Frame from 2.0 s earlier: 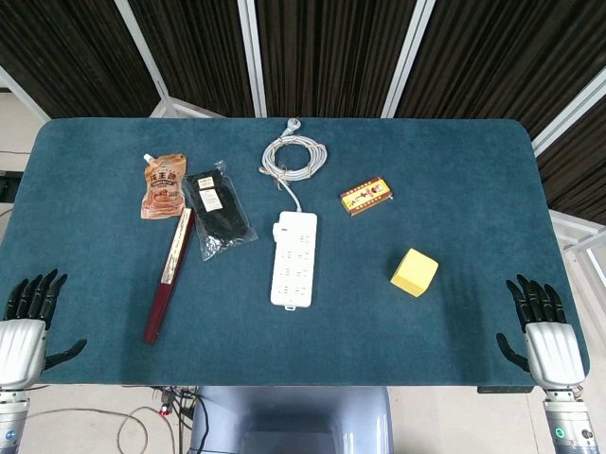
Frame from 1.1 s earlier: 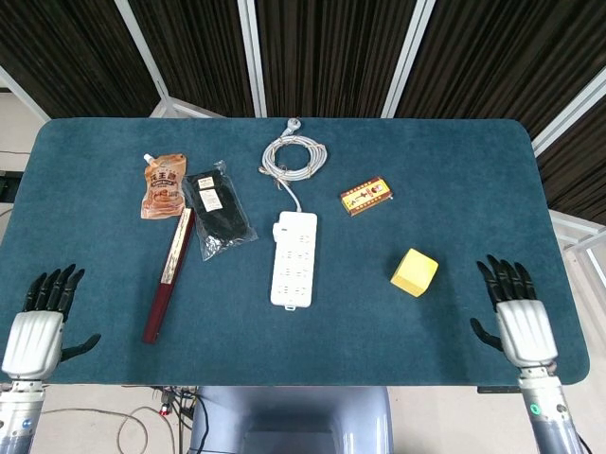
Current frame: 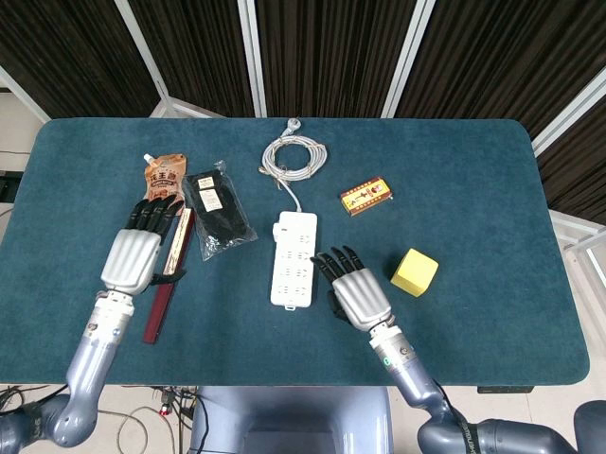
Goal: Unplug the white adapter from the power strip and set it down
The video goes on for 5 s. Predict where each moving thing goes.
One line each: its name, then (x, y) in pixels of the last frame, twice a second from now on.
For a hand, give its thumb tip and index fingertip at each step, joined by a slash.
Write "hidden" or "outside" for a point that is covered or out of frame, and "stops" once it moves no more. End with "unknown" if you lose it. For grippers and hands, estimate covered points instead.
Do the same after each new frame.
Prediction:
left robot hand: (185, 271)/(182, 202) (212, 257)/(218, 190) (228, 249)/(239, 185) (247, 248)/(260, 187) (268, 250)/(283, 196) (284, 251)/(298, 210) (292, 252)/(304, 219) (293, 249)/(303, 219) (291, 248)/(301, 218) (289, 247)/(298, 218) (286, 246)/(294, 217)
right robot hand: (330, 293)/(312, 258) (321, 311)/(301, 280) (315, 316)/(293, 287) (311, 319)/(287, 291) (310, 320)/(287, 295) (312, 321)/(289, 299) stops

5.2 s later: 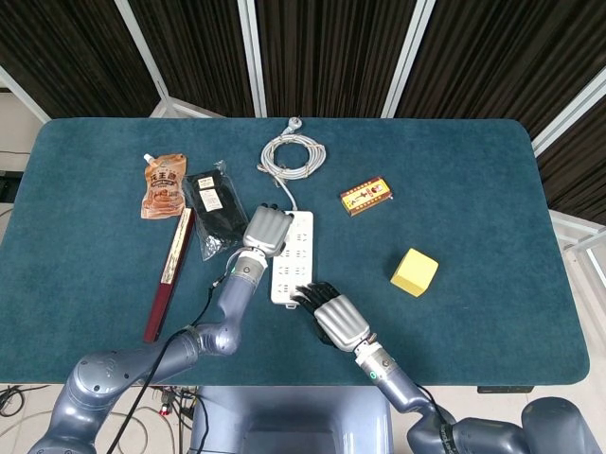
left robot hand: (284, 245)/(293, 217) (284, 244)/(292, 217) (285, 243)/(291, 217) (286, 243)/(292, 216) (289, 241)/(295, 214) (291, 240)/(296, 214) (290, 240)/(296, 214) (291, 240)/(298, 214) stops

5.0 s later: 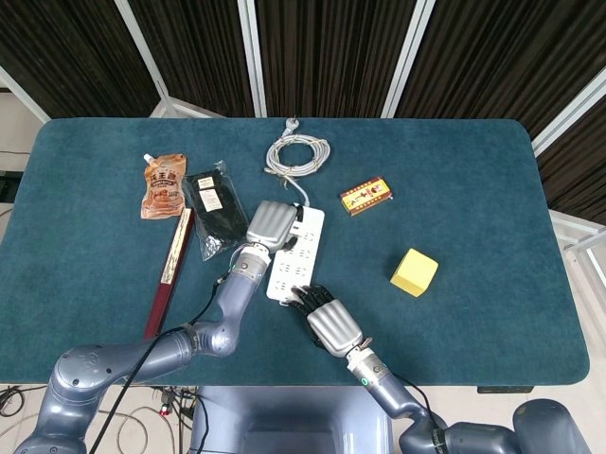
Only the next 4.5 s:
white adapter: (292, 228) (294, 228) (297, 228) (299, 227) (298, 223) (286, 220) (263, 227) (240, 245) (240, 260) (243, 265)
left robot hand: (295, 239)/(301, 214) (298, 238)/(303, 214) (300, 238)/(305, 214) (303, 238)/(307, 213) (303, 234)/(306, 210) (290, 231)/(292, 207) (266, 238)/(268, 214) (242, 256)/(248, 233) (227, 262)/(230, 215) (201, 273)/(200, 213)
right robot hand: (307, 322)/(287, 302) (305, 322)/(285, 302) (303, 322)/(284, 303) (302, 323)/(283, 304) (303, 325)/(284, 304) (308, 322)/(288, 299) (318, 313)/(296, 287) (324, 317)/(302, 290) (334, 314)/(311, 281) (379, 301)/(365, 256)

